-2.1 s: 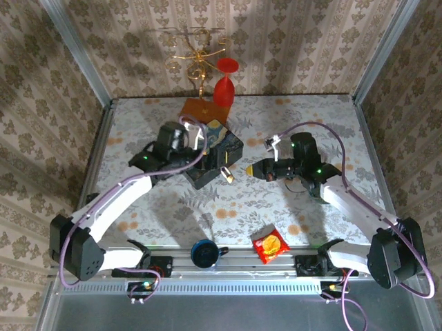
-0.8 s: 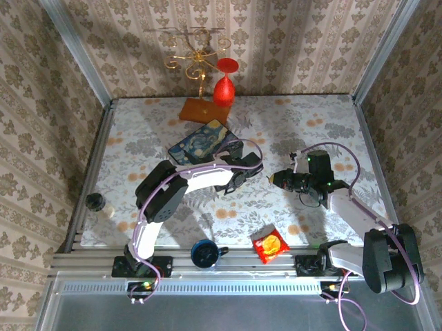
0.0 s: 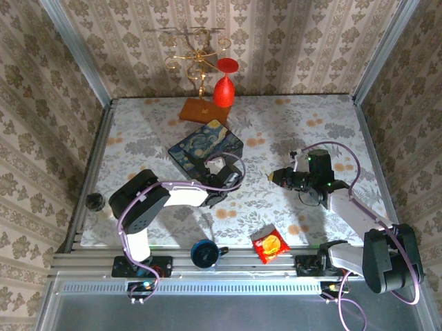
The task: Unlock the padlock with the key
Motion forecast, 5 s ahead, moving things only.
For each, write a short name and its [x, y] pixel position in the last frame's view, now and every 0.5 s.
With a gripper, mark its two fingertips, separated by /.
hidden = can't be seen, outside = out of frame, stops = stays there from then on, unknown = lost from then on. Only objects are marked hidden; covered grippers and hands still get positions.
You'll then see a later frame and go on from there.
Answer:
blue painted tin box: [206, 154] [206, 154] [206, 154] [206, 154] [206, 153] [208, 153] [218, 147] stops
small key: [267, 176] [267, 175] [267, 175] [267, 174] [267, 174] [267, 177] [262, 177] [262, 174] [276, 170] stops
robot's left gripper: [223, 181]/[235, 177] [229, 177]/[236, 174] [232, 174]/[238, 172] [231, 173]/[236, 169] [231, 171]/[233, 170] [230, 177]/[231, 177] [243, 172]/[243, 172] [230, 180]/[248, 174] [223, 178]/[244, 173] [222, 173]/[241, 168] [219, 178]/[233, 174]
robot's right gripper: [270, 176]/[270, 176] [270, 177]/[271, 177] [270, 175]/[270, 175] [270, 175]/[270, 175] [270, 175]/[270, 175] [270, 178]/[270, 179] [263, 178]/[264, 178] [264, 175]/[264, 175] [278, 171]/[278, 171] stops

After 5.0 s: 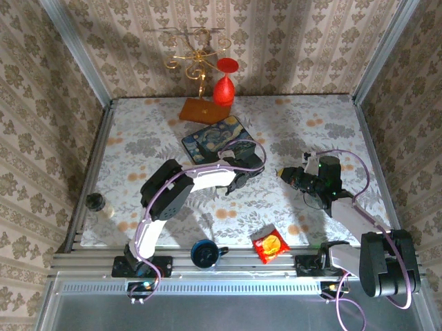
small key: [277, 171] [277, 170] [272, 174] [264, 181] [257, 183] [252, 181] [249, 180] [249, 180] [249, 179] stops
robot's left gripper: [219, 178]/[233, 174] [224, 174]/[236, 172] [228, 174]/[235, 172] [234, 178]/[240, 175] [237, 177]/[242, 173] [240, 174]/[244, 170] stops
robot's right gripper: [279, 172]/[279, 172] [280, 171]/[280, 171] [280, 172]/[280, 172] [268, 184]/[268, 185] [257, 183]/[257, 183] [253, 181]/[254, 181] [251, 181]/[251, 181] [251, 181]/[251, 181] [251, 179]/[251, 179] stops

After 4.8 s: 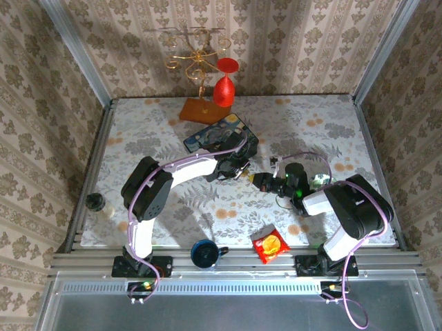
robot's right gripper: [251, 177]/[251, 177] [250, 176]/[250, 176] [248, 173]/[248, 173] [247, 173]/[247, 173] [245, 174]/[245, 174] [245, 173]/[246, 175] [260, 165]/[267, 169] [259, 180]/[269, 177] [245, 182]/[254, 175] [248, 185]/[254, 178] [247, 181]/[252, 176]

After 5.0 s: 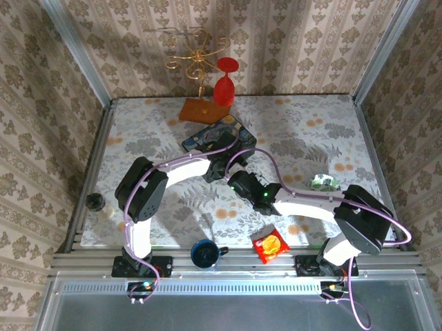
brass padlock: hidden [242, 175] [244, 174] [244, 173] [245, 172] [244, 172] [244, 171] [242, 170] stops
robot's right gripper: [247, 181]/[251, 176] [256, 179]/[257, 178] [264, 172]/[268, 172] [254, 177]/[256, 179] [252, 175]/[255, 178] [251, 174]/[253, 175] [249, 173]/[250, 174] [249, 172]/[249, 172] [243, 170]/[243, 170] [250, 164]/[253, 172] [252, 170]/[261, 169]

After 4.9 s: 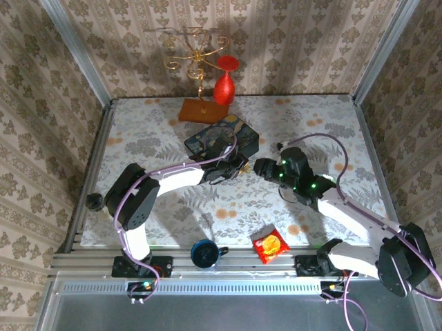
small key: [248, 172] [243, 168] hidden [241, 170] hidden hidden hidden hidden [247, 170] [247, 172] [245, 180]
robot's left gripper: [243, 166]/[246, 162] [238, 164]/[242, 160] [238, 163]/[242, 159] [236, 168]/[240, 164] [236, 169]/[241, 165] [236, 170]/[241, 166] [236, 170]/[241, 166] [237, 168]/[241, 164] [241, 167]/[245, 163] [242, 167]/[242, 167] [235, 172]/[247, 161]
robot's right gripper: [256, 164]/[264, 166] [254, 175]/[261, 170] [247, 180]/[252, 173] [252, 185]/[257, 178] [243, 179]/[248, 172] [242, 177]/[246, 171] [242, 175]/[244, 171] [243, 172]/[243, 171] [247, 172]/[247, 171] [248, 176]/[248, 176] [255, 177]/[260, 178]

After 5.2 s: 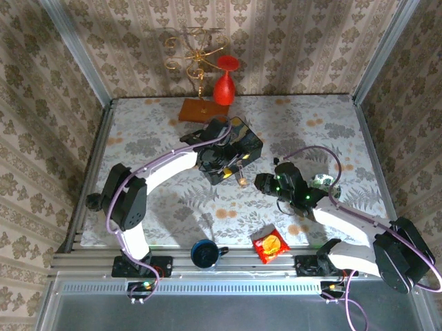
robot's left gripper: [231, 171]/[246, 158] [209, 161]/[228, 146] [186, 146]/[211, 141] [185, 150]/[209, 149] [184, 153]/[208, 152] [184, 153]/[208, 153] [184, 154]/[208, 153] [182, 154]/[206, 153] [179, 153]/[204, 153] stops
robot's right gripper: [257, 178]/[263, 180] [252, 176]/[257, 177] [245, 168]/[250, 170] [244, 171]/[248, 172] [242, 172]/[246, 173] [241, 172]/[244, 173] [241, 171]/[241, 171] [241, 171]/[242, 171] [242, 170]/[242, 170] [244, 169]/[244, 169] [245, 167]/[246, 167]

